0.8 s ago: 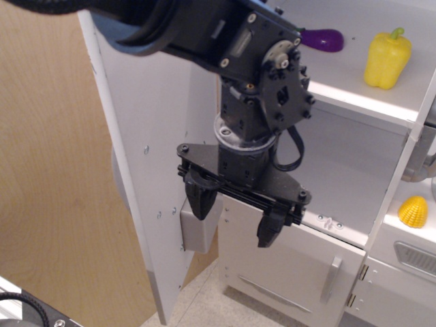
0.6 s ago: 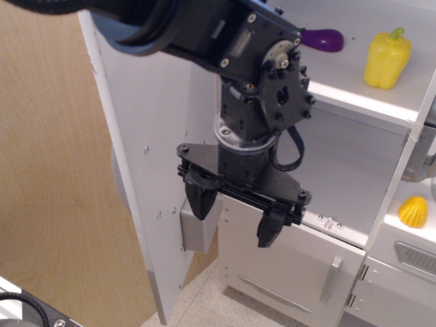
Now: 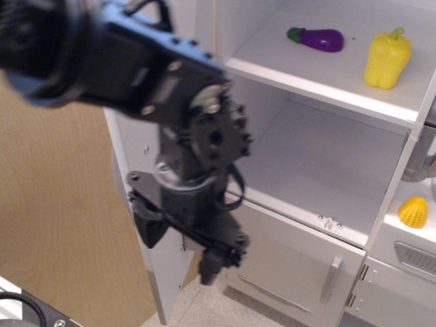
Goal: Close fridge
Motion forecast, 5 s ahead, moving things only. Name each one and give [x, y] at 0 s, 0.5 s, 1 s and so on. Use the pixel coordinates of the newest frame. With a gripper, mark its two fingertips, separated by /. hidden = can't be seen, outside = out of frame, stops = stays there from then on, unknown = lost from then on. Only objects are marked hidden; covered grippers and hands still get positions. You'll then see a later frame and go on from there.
white fridge door: [162, 125] [162, 125] [162, 125] [166, 126] [200, 132] [254, 135] [287, 129] [304, 124] [316, 120] [320, 115] [321, 111]
black two-finger gripper: [151, 248]/[206, 284] [101, 246]/[147, 286] [68, 207]/[111, 242] [48, 175]/[91, 205] [96, 164]/[143, 188] [157, 144]/[208, 162] [192, 122]/[244, 137] [217, 111]/[269, 123] [236, 103]/[289, 112] [247, 96]/[300, 103] [256, 91]/[309, 96]

